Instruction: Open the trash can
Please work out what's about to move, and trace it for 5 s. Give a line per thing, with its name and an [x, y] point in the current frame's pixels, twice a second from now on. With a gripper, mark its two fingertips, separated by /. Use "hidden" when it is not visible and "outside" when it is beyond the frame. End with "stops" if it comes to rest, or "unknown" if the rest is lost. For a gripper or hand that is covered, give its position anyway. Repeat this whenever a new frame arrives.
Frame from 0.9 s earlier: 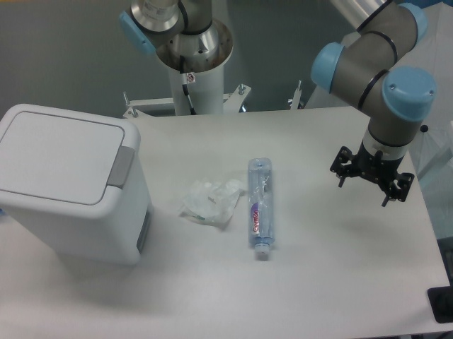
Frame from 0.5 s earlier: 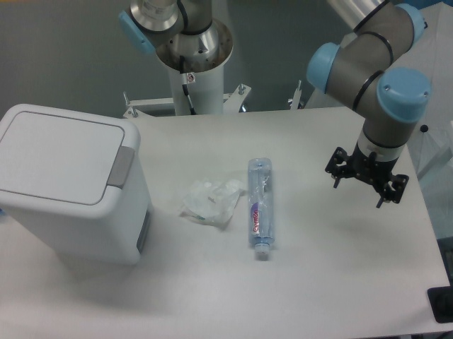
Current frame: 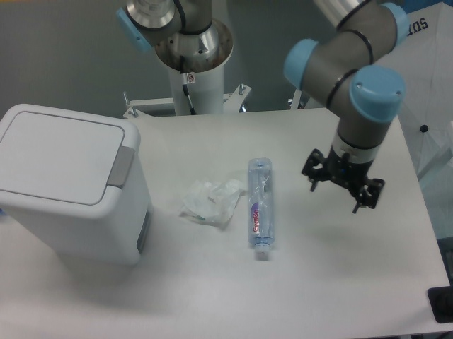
gripper: [361, 209]/[321, 190] [323, 219]/[280, 202] [311, 217]/[265, 204] [291, 209]/[243, 200] [249, 204]/[198, 192] [196, 190]/[145, 175] [188, 194]/[138, 178] [177, 193]/[128, 176] [177, 192]/[128, 175] [176, 194]/[128, 177] [198, 202]/[144, 185]

